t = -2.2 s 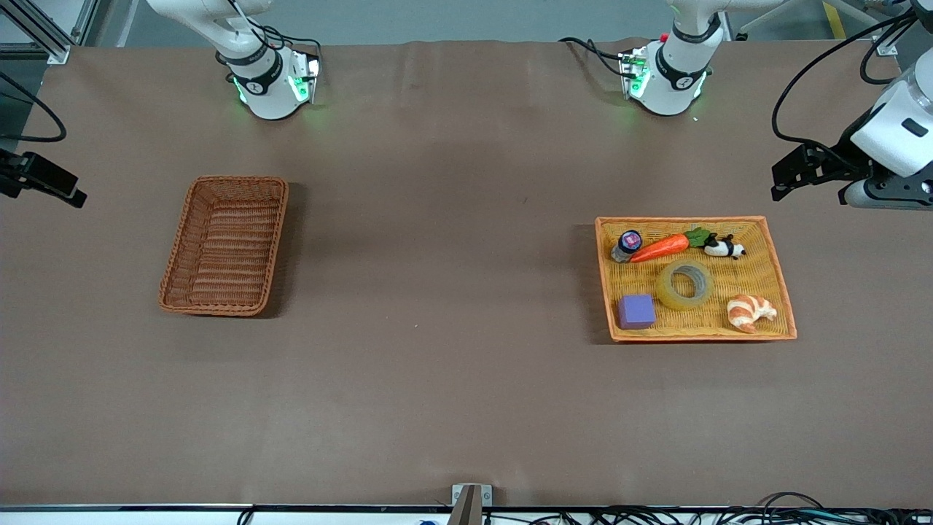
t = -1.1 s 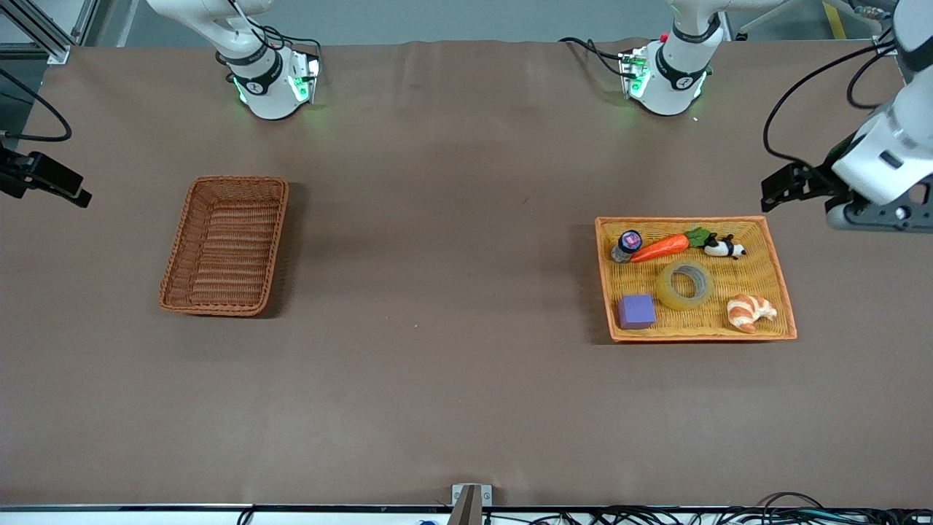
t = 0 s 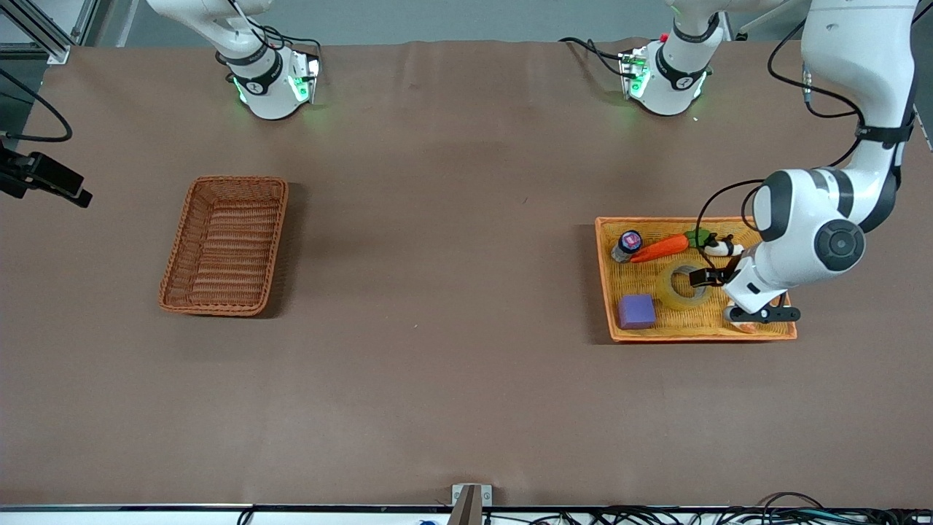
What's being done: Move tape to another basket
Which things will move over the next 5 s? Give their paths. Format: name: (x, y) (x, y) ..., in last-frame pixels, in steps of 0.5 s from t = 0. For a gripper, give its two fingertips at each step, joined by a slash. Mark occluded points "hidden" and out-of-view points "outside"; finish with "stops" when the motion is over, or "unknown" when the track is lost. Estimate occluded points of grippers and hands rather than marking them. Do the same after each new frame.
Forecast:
yellowish tape roll: (684, 286) (684, 286) (684, 286) (699, 276) (581, 254) (474, 244) hidden (424, 249) stops
robot's left gripper: (696, 283)/(737, 282) (684, 286)/(722, 285) (701, 283)/(710, 283) (715, 277)/(725, 277) (601, 257)/(611, 260) (482, 244)/(491, 245) (435, 244)/(444, 246) (433, 257)/(464, 260) (520, 275)/(569, 274) (650, 288)/(703, 283) (763, 250)/(823, 250)
robot's right gripper: (27, 192)/(86, 201) (27, 193)/(86, 201) (27, 193)/(87, 202) (28, 193)/(87, 202) (27, 193)/(86, 202) (27, 193)/(86, 202) (27, 193)/(86, 202) (37, 202)/(96, 210) (198, 261)/(251, 255) (331, 266)/(376, 262) (373, 256)/(412, 250)

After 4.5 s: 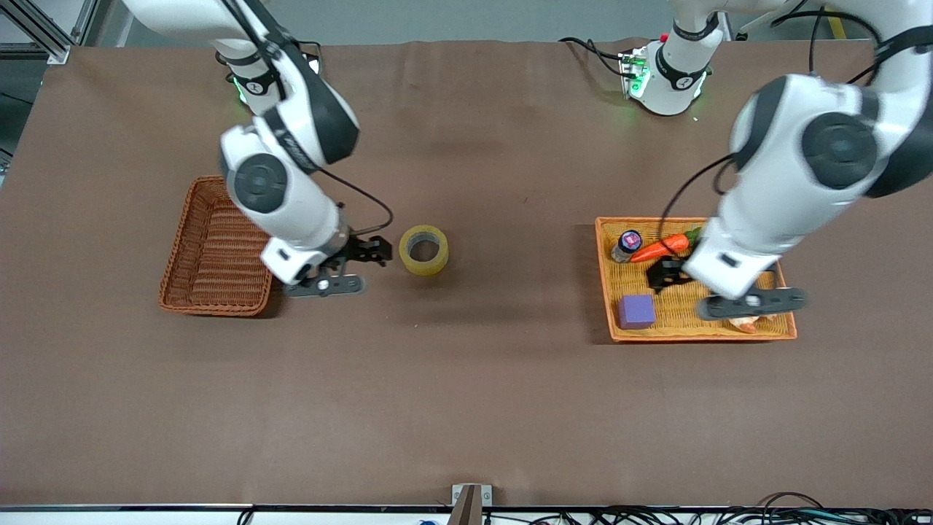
yellowish tape roll: (424, 249) (424, 249) (424, 249) (424, 249) (394, 252) (326, 252) (213, 243) (222, 241) (231, 247) stops
robot's left gripper: (658, 289)/(712, 283) (770, 244)/(831, 245) (786, 202)/(846, 206) (781, 207)/(841, 211) (787, 209)/(848, 211) stops
robot's right gripper: (337, 265)/(382, 262) (374, 256)/(413, 250) (390, 255)/(427, 247) (395, 260)/(422, 255) (397, 259)/(405, 258) (285, 253)/(296, 253) (186, 248)/(196, 246) (197, 246)/(206, 245) (197, 250)/(218, 246) (140, 262)/(183, 259) (50, 255)/(106, 252)

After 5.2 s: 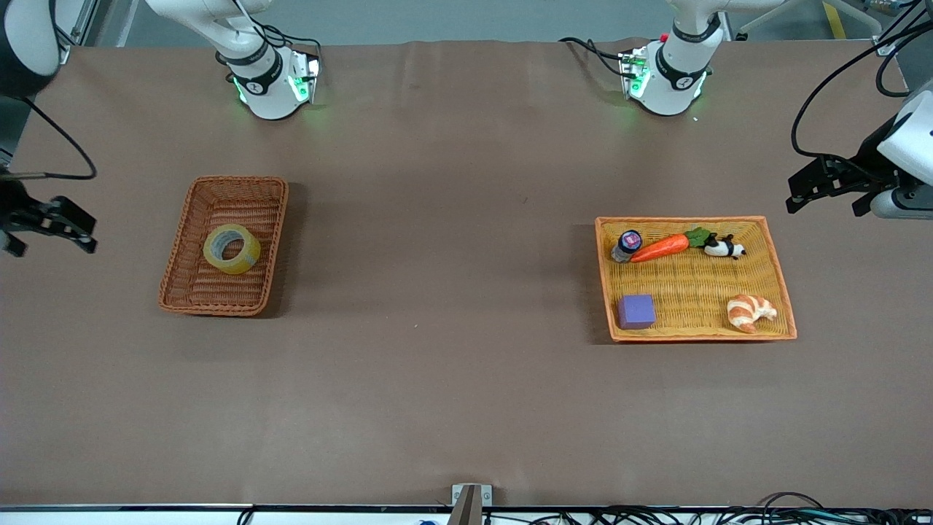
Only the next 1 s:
robot's right gripper: (28, 252)/(93, 249) (22, 198)/(84, 212) (33, 187)/(96, 198)

